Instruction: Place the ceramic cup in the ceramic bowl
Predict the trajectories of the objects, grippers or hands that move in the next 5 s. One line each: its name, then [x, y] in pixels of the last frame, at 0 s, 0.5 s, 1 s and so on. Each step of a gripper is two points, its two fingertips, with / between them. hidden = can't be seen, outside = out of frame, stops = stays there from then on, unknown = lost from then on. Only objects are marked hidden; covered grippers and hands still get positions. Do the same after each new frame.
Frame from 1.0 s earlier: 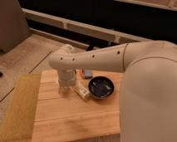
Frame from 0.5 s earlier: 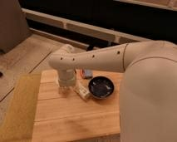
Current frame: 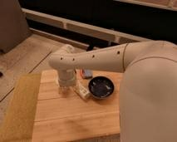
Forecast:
white ceramic cup: [62, 84] [62, 84] [62, 84] [62, 84] [62, 84] [62, 84] [62, 84] [62, 84] [66, 84] [64, 77] [65, 69]
robot's right gripper: [61, 93]/[79, 91] [62, 93]/[79, 91] [61, 93]/[79, 91] [61, 85]/[78, 84] [66, 81]/[82, 79] [65, 79]/[80, 76] [64, 81]/[78, 78] [67, 84]/[76, 81] [72, 81]/[73, 80] [67, 71]/[68, 71] [70, 65]/[71, 65]

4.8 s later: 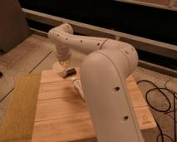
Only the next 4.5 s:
white ceramic cup: [60, 69] [72, 68] [87, 72] [97, 75] [105, 78] [102, 78] [99, 79] [98, 80] [97, 82] [97, 82]
robot's right gripper: [65, 66]/[66, 65] [81, 66]/[82, 66] [94, 72]/[95, 72] [104, 77]/[105, 77] [113, 79]/[115, 80] [109, 80]/[110, 80] [104, 79]/[105, 79] [103, 82]/[104, 83] [97, 81]/[107, 84] [94, 80]/[109, 84]

